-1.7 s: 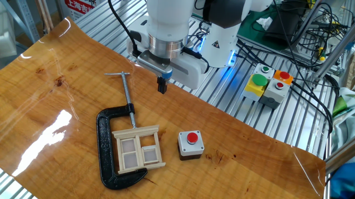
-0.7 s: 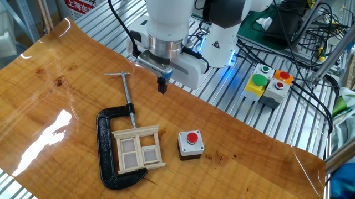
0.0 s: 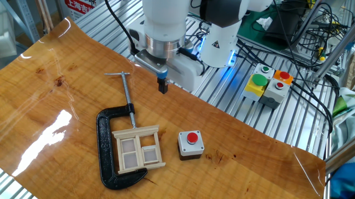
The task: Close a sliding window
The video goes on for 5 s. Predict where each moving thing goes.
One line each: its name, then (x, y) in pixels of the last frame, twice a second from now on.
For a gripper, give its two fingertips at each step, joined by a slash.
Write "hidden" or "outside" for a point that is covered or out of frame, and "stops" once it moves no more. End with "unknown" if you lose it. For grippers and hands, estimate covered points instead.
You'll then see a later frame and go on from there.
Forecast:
gripper: (163, 91)/(163, 91) (164, 92)/(164, 92) (169, 101)/(169, 101) (165, 115)/(165, 115) (163, 119)/(163, 119) (163, 120)/(163, 120) (163, 120)/(163, 120) (163, 124)/(163, 124) (163, 138)/(163, 138) (160, 145)/(160, 145) (159, 146)/(159, 146)

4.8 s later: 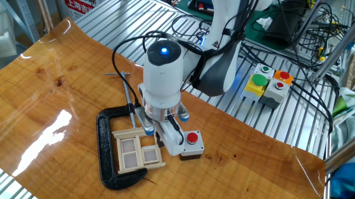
gripper: (160, 145)/(160, 145) (156, 149)/(156, 149) (155, 149)/(155, 149) (154, 150)/(154, 150) stops

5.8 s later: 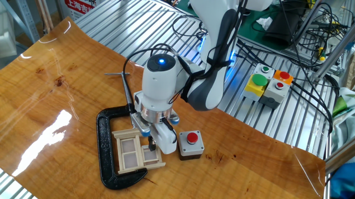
small wooden sliding window sash: (150, 153) (149, 152) (149, 150) (149, 149) (148, 148) (148, 144) stops
gripper: (152, 149)/(152, 149) (151, 148)/(151, 148) (150, 146)/(150, 146) (150, 145)/(150, 145) (149, 142)/(149, 142) (149, 140)/(149, 140) (149, 140)/(149, 140) (150, 137)/(150, 137) (151, 137)/(151, 137) (151, 141)/(151, 141) (151, 146)/(151, 146)

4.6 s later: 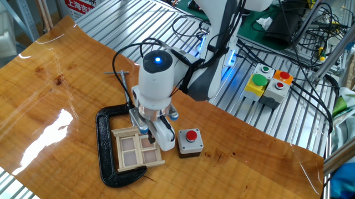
gripper: (151, 141)/(151, 141) (151, 146)/(151, 146) (151, 149)/(151, 149) (152, 153)/(152, 153) (151, 155)/(151, 155) (151, 154)/(151, 154) (151, 153)/(151, 153) (150, 152)/(150, 152) (150, 152)/(150, 152) (151, 150)/(151, 150) (152, 146)/(152, 146)

